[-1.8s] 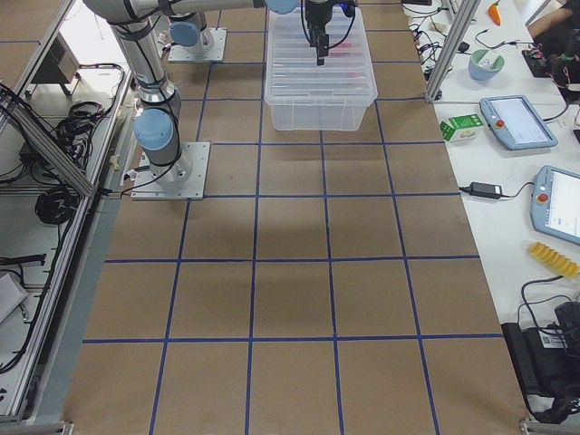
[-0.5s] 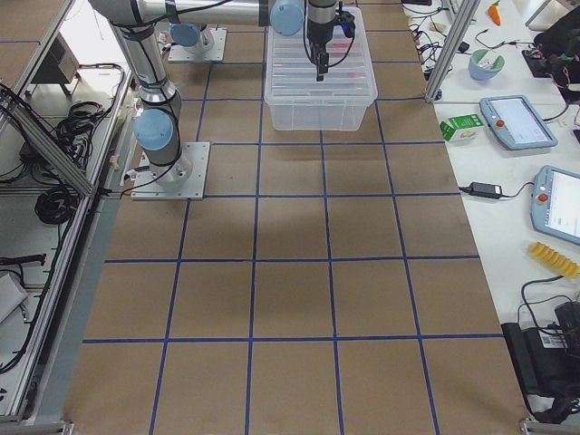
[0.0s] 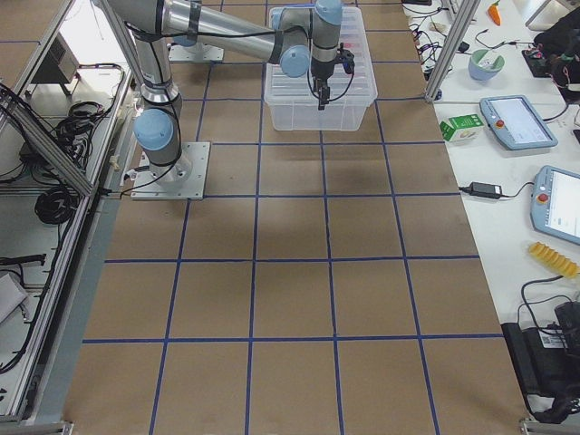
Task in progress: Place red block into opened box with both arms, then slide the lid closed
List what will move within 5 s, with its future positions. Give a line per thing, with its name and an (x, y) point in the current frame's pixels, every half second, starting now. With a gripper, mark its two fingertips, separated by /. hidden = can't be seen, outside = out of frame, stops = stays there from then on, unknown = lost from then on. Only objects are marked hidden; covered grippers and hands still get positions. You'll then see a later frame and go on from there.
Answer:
clear ribbed plastic lid: (319, 53) (320, 57) (322, 67) (323, 75) (323, 80) stops
robot's left gripper: outside outside outside outside outside (316, 0)/(317, 7) (322, 8)/(324, 16) (323, 16)/(325, 23) (322, 18)/(324, 25) (318, 20)/(319, 23) (320, 1)/(320, 4)
robot's right gripper: (316, 92)/(321, 108) (318, 103)/(322, 119) (323, 120)/(324, 136) (324, 129)/(325, 146) (325, 135)/(326, 152) (325, 136)/(327, 154) (330, 103)/(334, 121) (324, 46)/(327, 64) (318, 40)/(318, 57) stops

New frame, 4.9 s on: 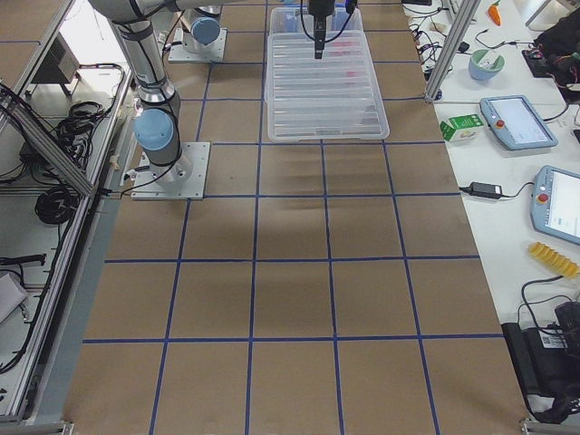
robot's left gripper: (319, 5)/(319, 8) outside (322, 5)/(322, 9) (320, 20)/(320, 24) (315, 31)/(315, 35) (310, 38)/(310, 43) (308, 43)/(308, 47) (307, 43)/(308, 48) (310, 34)/(312, 45) (314, 18)/(316, 30) outside/(317, 4)
robot's right gripper: (318, 41)/(318, 58) (318, 42)/(318, 59) (318, 42)/(318, 59) (319, 43)/(319, 60) (319, 43)/(318, 60) (319, 42)/(319, 59) (319, 42)/(319, 59) (319, 43)/(319, 60) (321, 44)/(320, 61) (328, 53)/(326, 72) (329, 79)/(332, 99)

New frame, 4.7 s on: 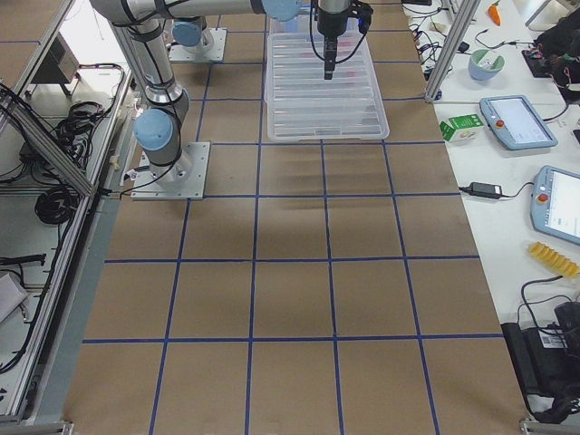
clear ribbed plastic lid: (324, 84) (324, 84) (324, 84) (324, 82) (324, 74) (323, 65) (323, 55) stops
robot's left gripper: (314, 11)/(316, 23) outside outside outside outside outside outside outside outside stops
robot's right gripper: (329, 58)/(328, 77) (327, 97)/(330, 119) (323, 141)/(326, 163) (322, 148)/(324, 169) (323, 135)/(325, 155) (323, 119)/(324, 139) (324, 107)/(325, 126) (330, 83)/(331, 102) (315, 54)/(317, 72) (317, 46)/(318, 64) (313, 47)/(313, 65)

